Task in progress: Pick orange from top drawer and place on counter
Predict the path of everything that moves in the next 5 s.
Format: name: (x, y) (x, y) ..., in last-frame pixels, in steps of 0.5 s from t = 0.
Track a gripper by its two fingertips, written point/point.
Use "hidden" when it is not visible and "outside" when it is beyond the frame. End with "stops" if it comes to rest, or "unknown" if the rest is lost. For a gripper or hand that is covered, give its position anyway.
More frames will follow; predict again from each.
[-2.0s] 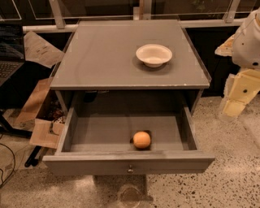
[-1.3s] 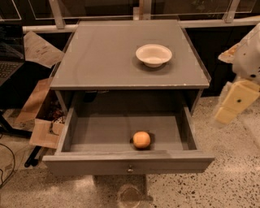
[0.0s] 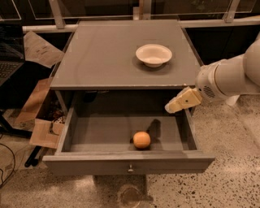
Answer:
orange: (142, 140) (142, 140) (142, 140) (142, 140) (142, 140) (142, 140) (142, 140) (142, 140) (142, 140) (144, 137) (146, 134)
robot gripper: (168, 110)/(170, 104) (165, 113)/(167, 107) (157, 119)/(159, 114) (153, 127)/(154, 121) (148, 132)/(150, 127) (144, 137)/(146, 131) (143, 135)/(145, 130) (140, 137)/(142, 131) (133, 142)/(137, 134) (134, 141)/(139, 131) (134, 139)/(141, 129)

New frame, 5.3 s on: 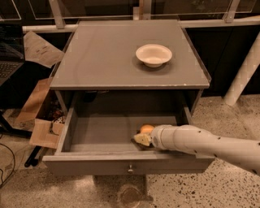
orange: (148, 132) (147, 131) (147, 131) (145, 130) (142, 127) (140, 122) (136, 119) (126, 104) (121, 96) (118, 89) (112, 76)
robot gripper: (134, 138)/(142, 127) (137, 136)/(145, 127) (137, 136)/(145, 127) (135, 135)/(143, 126) (132, 133)/(141, 122) (130, 129)/(139, 117) (127, 127)/(136, 113) (117, 113)/(125, 99) (112, 105)/(120, 91) (108, 98)/(117, 84) (103, 87)/(111, 72)

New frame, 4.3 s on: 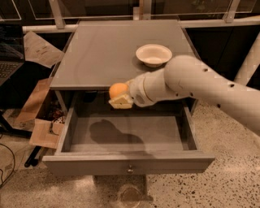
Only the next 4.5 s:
orange: (119, 93) (114, 80) (108, 67) (105, 57) (107, 55) (112, 53) (116, 53) (120, 54) (120, 58) (121, 65)
robot gripper: (110, 102)/(119, 88) (105, 90)/(113, 76) (99, 79)/(108, 64) (96, 69)/(104, 54) (98, 66)/(106, 52) (103, 63)/(111, 50) (108, 63)/(115, 51) (111, 63)/(119, 52) (110, 66)/(118, 54) (108, 69)/(116, 57)

